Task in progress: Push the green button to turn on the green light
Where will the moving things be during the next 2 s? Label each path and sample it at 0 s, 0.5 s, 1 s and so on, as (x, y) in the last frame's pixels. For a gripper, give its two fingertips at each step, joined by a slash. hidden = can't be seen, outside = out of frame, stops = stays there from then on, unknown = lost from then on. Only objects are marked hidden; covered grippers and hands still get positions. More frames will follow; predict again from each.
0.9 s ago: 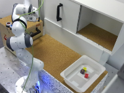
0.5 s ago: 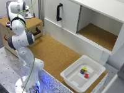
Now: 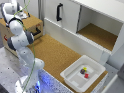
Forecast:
gripper: (20, 20)/(13, 21) (19, 20)/(14, 21) (17, 22)/(16, 22) (16, 24)/(16, 24) (16, 25)/(16, 25)

